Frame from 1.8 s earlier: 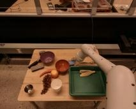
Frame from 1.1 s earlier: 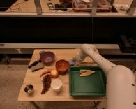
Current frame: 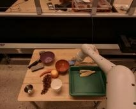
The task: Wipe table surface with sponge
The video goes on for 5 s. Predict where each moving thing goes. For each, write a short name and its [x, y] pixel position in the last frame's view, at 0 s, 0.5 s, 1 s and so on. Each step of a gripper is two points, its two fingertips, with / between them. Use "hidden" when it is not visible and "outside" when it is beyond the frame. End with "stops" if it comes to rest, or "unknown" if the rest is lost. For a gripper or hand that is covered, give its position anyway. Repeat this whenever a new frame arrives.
blue sponge: [72, 63] [72, 63] [71, 61] [72, 62] [72, 61] [71, 59] [68, 59] [69, 62] [72, 64] [77, 63] [76, 60]
red bowl: [62, 66] [62, 66] [62, 66] [62, 66] [62, 66] [62, 66] [62, 66] [62, 68] [61, 70] stops
round orange fruit: [55, 74] [55, 74] [55, 74] [55, 74] [55, 74] [55, 74] [54, 74] [53, 74] [52, 75] stops
robot's right gripper: [73, 63]/[73, 62] [73, 62]/[73, 61] [74, 60]/[73, 59] [74, 61]/[74, 60] [75, 60]/[75, 59] [74, 58]/[73, 58] [71, 58]/[70, 58] [70, 62]/[69, 61] [73, 63]/[73, 62] [80, 62]/[79, 62] [79, 58]/[79, 58]

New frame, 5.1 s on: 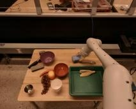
blue sponge: [76, 59] [71, 58] [68, 62] [73, 63] [76, 61] [73, 59] [69, 60] [70, 63] [74, 63] [74, 62] [71, 59]
robot's right gripper: [78, 58]/[77, 57] [74, 57]/[74, 56] [71, 60]/[70, 60] [75, 62]/[75, 62] [79, 60]/[79, 60] [75, 57]/[75, 57] [71, 57]/[71, 57] [71, 64]/[70, 63] [77, 64]/[77, 64] [78, 60]/[77, 59] [73, 57]/[72, 57]

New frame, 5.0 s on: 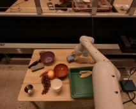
blue sponge: [71, 59] [70, 62] [70, 65] [75, 64] [74, 63] [70, 62] [68, 63] [72, 66] [76, 63] [74, 60] [75, 62]
robot's right gripper: [73, 57]/[72, 57] [70, 61]/[70, 60] [72, 64]/[71, 63] [77, 63]/[77, 63] [79, 59]/[79, 59] [73, 58]/[73, 57] [70, 61]/[69, 61] [74, 65]/[73, 64] [79, 61]/[79, 61] [76, 58]/[75, 57] [71, 60]/[71, 59]

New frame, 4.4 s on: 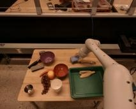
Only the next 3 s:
blue sponge: [74, 60] [75, 61] [76, 63] [76, 65] [74, 61] [70, 61] [68, 64]
robot's right gripper: [76, 58]/[76, 58] [71, 59]/[71, 58] [72, 64]/[72, 63] [79, 64]/[79, 63] [78, 59]/[77, 58] [71, 59]/[70, 59] [71, 64]/[70, 64]

